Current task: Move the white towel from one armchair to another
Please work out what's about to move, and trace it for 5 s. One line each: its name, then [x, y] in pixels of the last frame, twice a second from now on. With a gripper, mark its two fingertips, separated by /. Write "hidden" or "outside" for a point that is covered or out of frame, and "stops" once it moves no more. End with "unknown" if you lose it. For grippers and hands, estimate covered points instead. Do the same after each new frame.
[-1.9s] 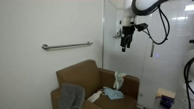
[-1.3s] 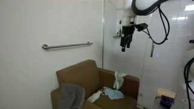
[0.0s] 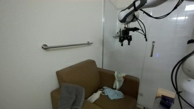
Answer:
gripper: [129, 45]/[122, 46] [128, 45]/[122, 46] [122, 48]/[115, 48] [119, 57]/[113, 56] [120, 59]/[113, 57] [119, 62]/[112, 60] [120, 72]/[115, 69] [126, 72]/[120, 71] [128, 74]/[122, 73] [126, 73]/[123, 73] [125, 72]/[124, 72]

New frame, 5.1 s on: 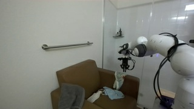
gripper: [125, 72]/[124, 72] [128, 72]/[124, 71] [131, 71]/[125, 70] [120, 71]/[114, 71] [121, 71]/[116, 71] [121, 71]/[117, 71] [121, 71]/[117, 72] [118, 75]/[114, 74] [116, 76]/[114, 75] [115, 77]/[114, 76] [115, 76]/[115, 76]

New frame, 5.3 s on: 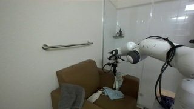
white and green patterned towel: [119, 80] [119, 80] [119, 80] [119, 79] [118, 79] [117, 75] [115, 70] [114, 64] [112, 57] [113, 55] [94, 66]
gripper: [115, 76]/[115, 76] [115, 76]/[115, 76] [117, 75]/[117, 74] [116, 71]/[116, 71] [116, 67]/[116, 67] [118, 68]/[118, 68] [115, 59]/[115, 59] [115, 46]/[114, 46] [114, 33]/[114, 33] [112, 35]/[112, 35] [93, 47]/[93, 46]

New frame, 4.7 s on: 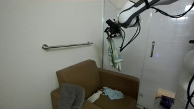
white and green patterned towel: [114, 54] [84, 72] [83, 78] [82, 92] [85, 96] [85, 99] [86, 102] stops
gripper: [107, 39]/[107, 39] [88, 50]/[88, 50] [77, 60]/[77, 60] [78, 75]/[78, 75] [83, 84]/[83, 84] [84, 97]/[83, 97] [75, 98]/[66, 100] [73, 82]/[60, 82] [86, 67]/[75, 67] [93, 66]/[83, 67] [94, 67]/[84, 69]

